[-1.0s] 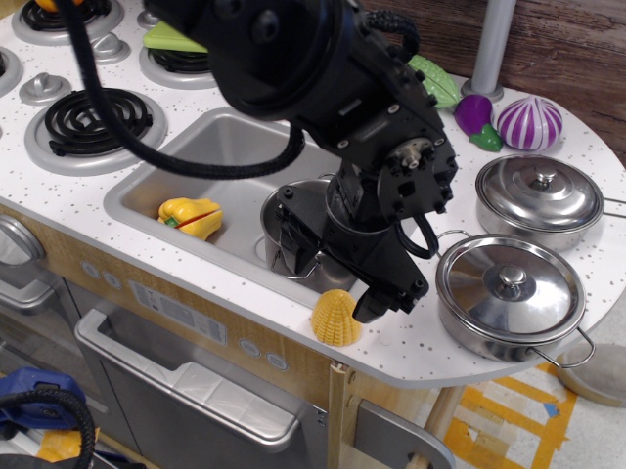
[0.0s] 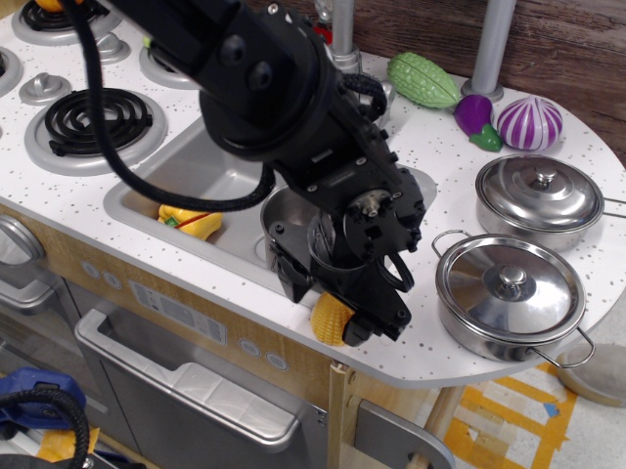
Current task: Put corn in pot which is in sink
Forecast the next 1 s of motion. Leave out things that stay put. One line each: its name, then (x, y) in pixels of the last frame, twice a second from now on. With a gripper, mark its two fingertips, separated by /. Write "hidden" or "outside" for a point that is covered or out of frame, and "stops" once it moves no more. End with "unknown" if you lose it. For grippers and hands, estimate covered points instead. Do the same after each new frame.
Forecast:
yellow toy corn: (335, 318) (322, 291) (305, 207)
black robot gripper: (295, 298)/(352, 341) (293, 275)/(335, 308) (282, 194)/(314, 224)

